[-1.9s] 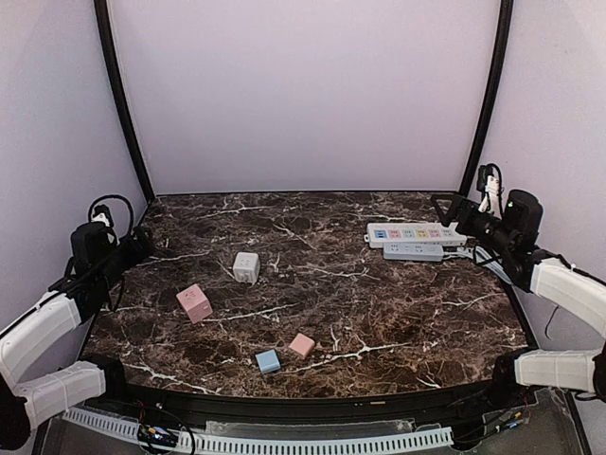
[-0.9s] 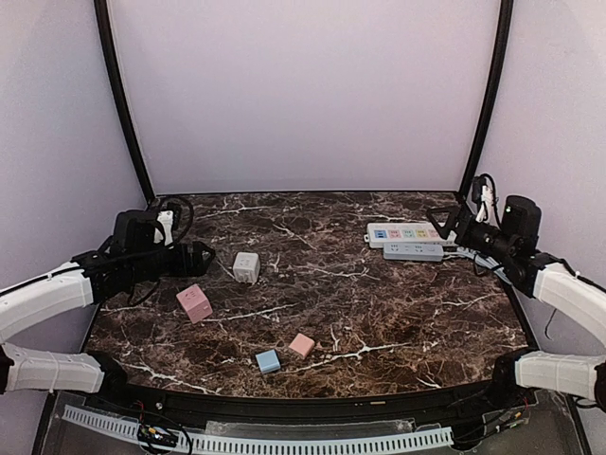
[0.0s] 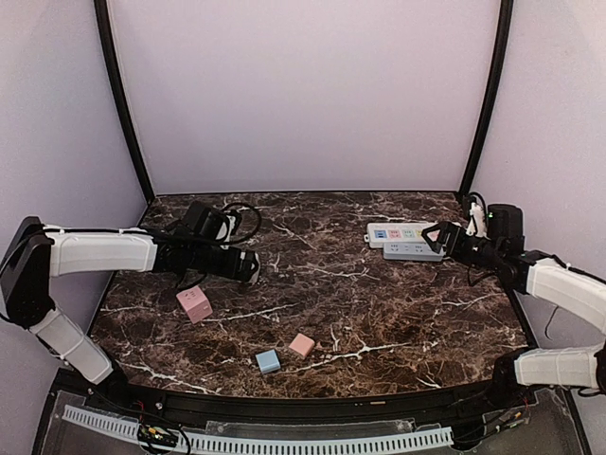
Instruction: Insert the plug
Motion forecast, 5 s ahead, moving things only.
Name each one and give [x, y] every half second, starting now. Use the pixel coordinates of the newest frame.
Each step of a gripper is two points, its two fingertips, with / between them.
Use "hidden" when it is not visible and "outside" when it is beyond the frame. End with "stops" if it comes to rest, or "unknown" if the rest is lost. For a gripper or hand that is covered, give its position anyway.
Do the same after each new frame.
white cube socket adapter: [246, 267] [246, 267] [246, 267] [245, 266] [242, 266] [242, 266] [242, 266] [242, 266] [248, 266] [263, 270] [277, 262]
grey-blue power strip: [413, 251] [413, 251] [413, 251] [413, 251] [413, 251] [413, 251] [415, 251] [416, 267] [400, 297] [389, 308] [388, 309]
robot's left gripper: [224, 260]/[257, 267] [227, 260]/[258, 268] [232, 269]/[252, 274] [230, 269]/[249, 274] [226, 268]/[245, 273] [226, 269]/[245, 274] [226, 268]/[244, 273] [226, 269]/[244, 274] [232, 269]/[250, 275] [248, 273]/[265, 281] [261, 266]/[276, 276]
robot's right gripper: [423, 233]/[447, 245] [417, 240]/[443, 251] [425, 238]/[452, 251] [441, 245]/[464, 266] [452, 244]/[464, 261] [451, 251]/[458, 264] [451, 248]/[454, 254] [449, 253]/[450, 254] [437, 280]/[437, 281] [424, 283]/[429, 295] [428, 250]/[447, 274]

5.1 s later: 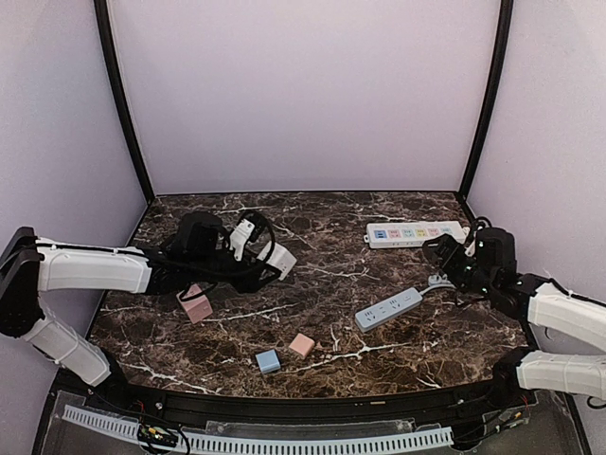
white cube socket adapter: [278, 261] [289, 253] [299, 267] [308, 275] [313, 278] [315, 283] [317, 284] [318, 284] [319, 284] [321, 284] [329, 285]
robot's left gripper: [265, 263]/[279, 273] [278, 252]/[287, 271] [289, 260]/[296, 283] [299, 267]/[306, 292] [302, 273]/[309, 297] [304, 276]/[311, 301] [305, 277]/[312, 302] [307, 277]/[313, 302] [308, 275]/[315, 300] [308, 277]/[314, 303] [296, 263]/[309, 309]
robot's right gripper: [425, 244]/[447, 266] [387, 222]/[408, 234] [346, 254]/[369, 262] [325, 265]/[352, 272] [314, 278]/[343, 283] [309, 277]/[339, 285] [306, 279]/[331, 287] [307, 283]/[330, 290] [306, 285]/[328, 291] [309, 290]/[326, 294] [318, 293]/[336, 296]

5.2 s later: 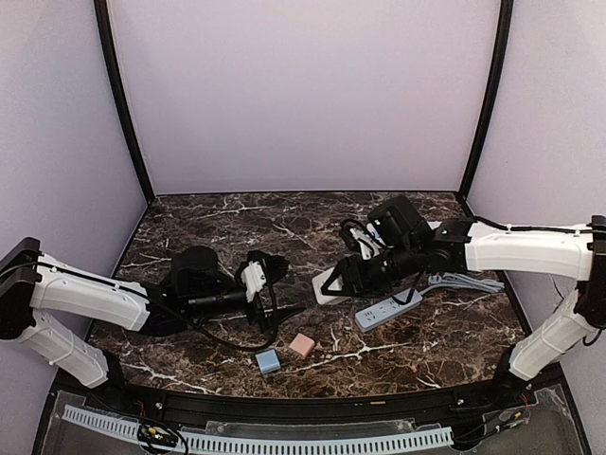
white cube socket adapter: [331, 285] [362, 282] [386, 283] [405, 287] [402, 294] stops
robot's left gripper: [289, 265]/[304, 309] [276, 265]/[300, 297] [294, 278]/[318, 294] [306, 288]/[328, 301] [304, 292]/[328, 309] stops
robot's right gripper: [324, 292]/[342, 294] [352, 288]/[374, 284] [377, 289]/[399, 281] [398, 291]/[419, 283] [395, 301]/[415, 293] stops

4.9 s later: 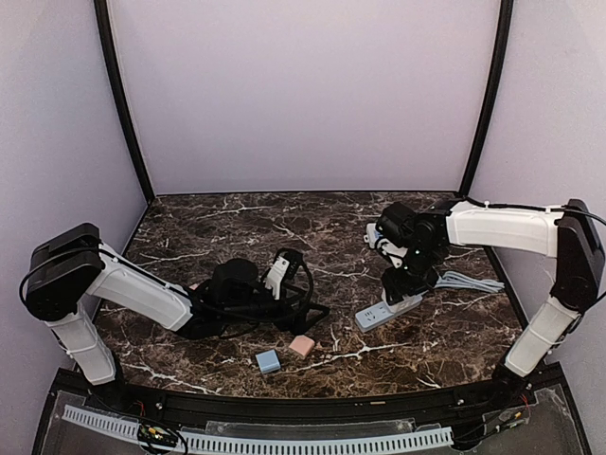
robot's left gripper: [306, 294]/[328, 312] [305, 295]/[328, 312] [305, 295]/[328, 312] [306, 294]/[328, 312] [306, 294]/[328, 312] [306, 294]/[328, 312] [306, 293]/[328, 311] [303, 292]/[327, 309] [298, 297]/[323, 315] [292, 317]/[319, 337] [288, 332]/[312, 351]
robot's right gripper: [391, 302]/[411, 294] [390, 303]/[410, 294] [389, 305]/[409, 296] [389, 306]/[409, 298] [389, 305]/[409, 297] [381, 303]/[415, 290] [381, 282]/[417, 271] [379, 278]/[415, 265] [373, 282]/[410, 269] [382, 280]/[418, 269] [384, 282]/[420, 271]

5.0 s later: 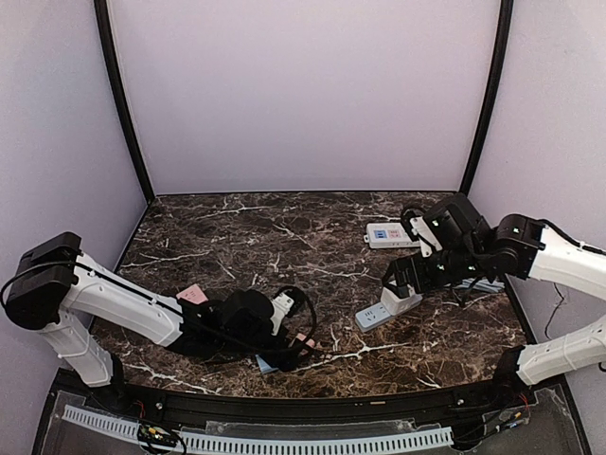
small pink plug: [302, 345] [302, 345] [302, 345] [304, 340] [308, 333] [325, 319] [333, 316] [336, 316] [336, 315] [335, 312] [335, 308]
robot's left gripper: [288, 333]/[312, 352] [292, 342]/[314, 359] [291, 342]/[309, 355] [296, 345]/[309, 354] [301, 335]/[312, 346] [319, 317]/[329, 332] [328, 307]/[336, 325] [330, 308]/[338, 327] [330, 310]/[338, 328] stops
robot's right gripper: [384, 282]/[420, 271] [385, 283]/[420, 273] [386, 283]/[421, 273] [386, 283]/[421, 273] [376, 288]/[410, 278] [363, 298]/[390, 289] [343, 317]/[369, 310] [328, 321]/[349, 315] [329, 319]/[342, 316] stops

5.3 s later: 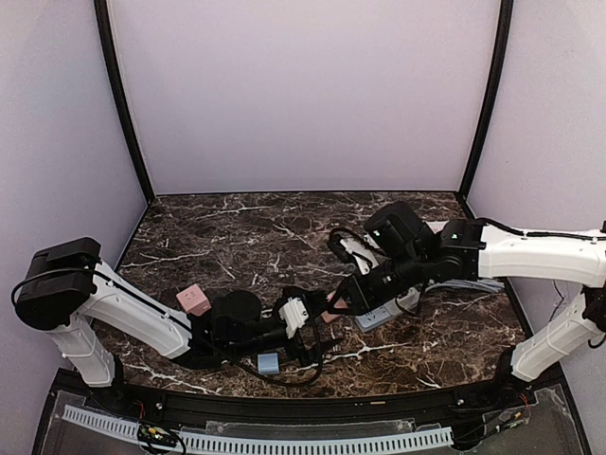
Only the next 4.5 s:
small pink plug: [334, 306] [365, 253] [385, 224] [379, 222] hidden [359, 276] [362, 294] [365, 300] [368, 304] [368, 305]
robot's left gripper: [324, 298]/[342, 339] [324, 299]/[343, 340] [327, 300]/[345, 341] [328, 300]/[345, 341] [324, 301]/[340, 341] [311, 291]/[334, 332] [296, 283]/[324, 320] stops
robot's right gripper: [330, 309]/[337, 306] [363, 252]/[372, 247] [389, 232]/[397, 224] [380, 227]/[386, 215] [371, 263]/[372, 250] [367, 281]/[364, 270] [368, 298]/[365, 288] [372, 305]/[368, 296] stops

